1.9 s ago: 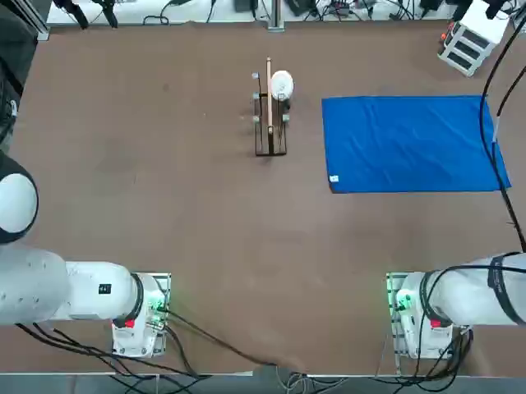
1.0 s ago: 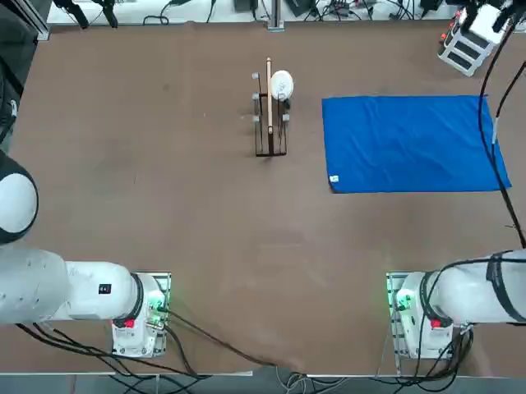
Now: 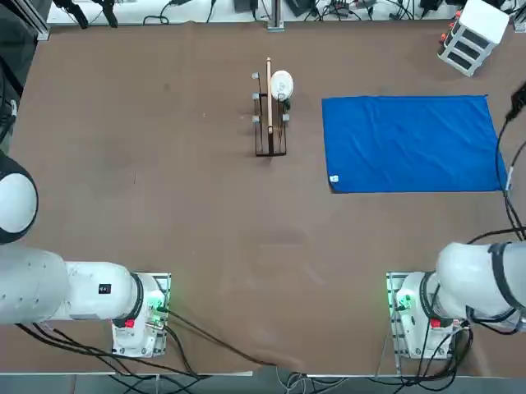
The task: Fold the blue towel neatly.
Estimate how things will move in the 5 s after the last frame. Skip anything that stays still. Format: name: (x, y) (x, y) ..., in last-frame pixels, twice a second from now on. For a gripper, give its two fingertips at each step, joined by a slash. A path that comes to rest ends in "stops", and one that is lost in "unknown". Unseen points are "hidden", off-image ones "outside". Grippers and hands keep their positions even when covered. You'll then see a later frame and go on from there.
right gripper: (507, 121)/(524, 129) (516, 154)/(524, 163) (509, 169)/(524, 178) (505, 174)/(521, 183) (502, 179)/(517, 188) (501, 182)/(516, 191) (501, 182)/(515, 191) (503, 183)/(513, 189) (505, 184)/(510, 187) (507, 182)/(509, 184) (508, 164)/(511, 166)

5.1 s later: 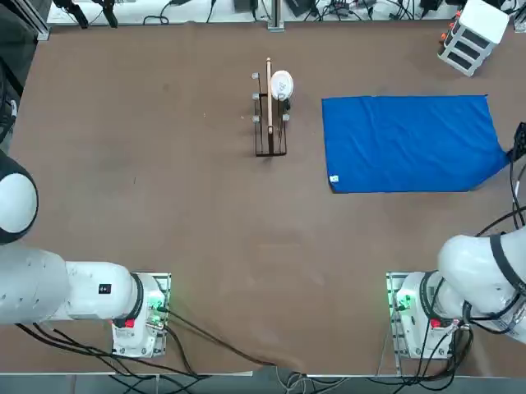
blue towel: (411, 144) (403, 143) (391, 142) (383, 143) (377, 144) (372, 144) (370, 144) stops
right gripper: (509, 158)/(511, 160) (487, 133)/(490, 134) (454, 115)/(458, 117) (419, 117)/(422, 118) (384, 130)/(388, 131) (355, 144)/(358, 145) (340, 159)/(343, 159) (332, 170)/(335, 170) (325, 180)/(328, 180) (318, 179)/(328, 176) (312, 167)/(334, 159)

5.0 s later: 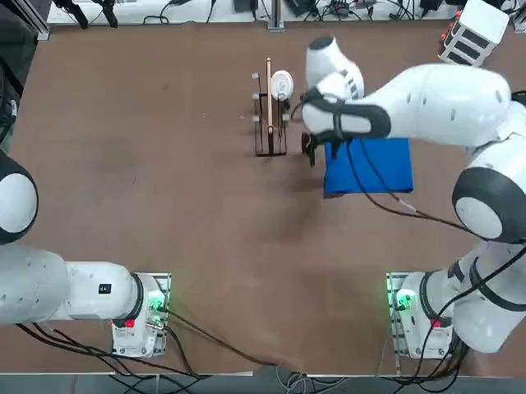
right gripper: (312, 167)/(334, 159) (321, 117)/(340, 118) (330, 111)/(345, 113) (335, 112)/(349, 115) (340, 113)/(353, 117) (342, 113)/(355, 117) (343, 111)/(356, 115) (339, 106)/(352, 110) (336, 108)/(349, 112) (335, 110)/(348, 114) (336, 112)/(348, 117)

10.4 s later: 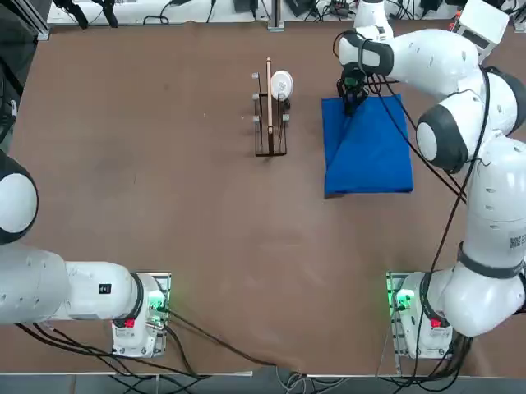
right gripper: (347, 115)/(349, 116) (346, 108)/(349, 108) (340, 101)/(343, 102) (331, 94)/(333, 95) (322, 92)/(325, 93) (317, 90)/(324, 93) (312, 89)/(322, 93) (307, 81)/(325, 90) (318, 59)/(339, 67) (359, 30)/(385, 30) (390, 25)/(419, 22)

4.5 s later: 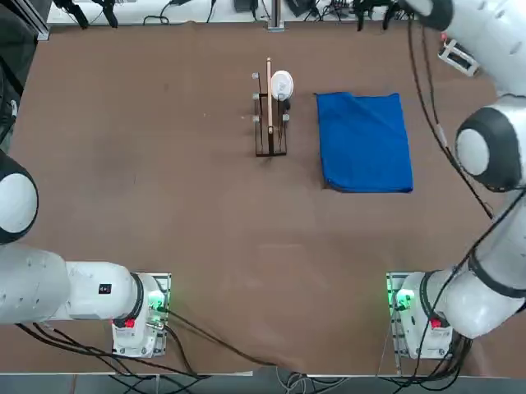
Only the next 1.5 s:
right gripper: (359, 30)/(385, 30) (390, 25)/(419, 22) (418, 25)/(448, 22) (442, 28)/(474, 27)

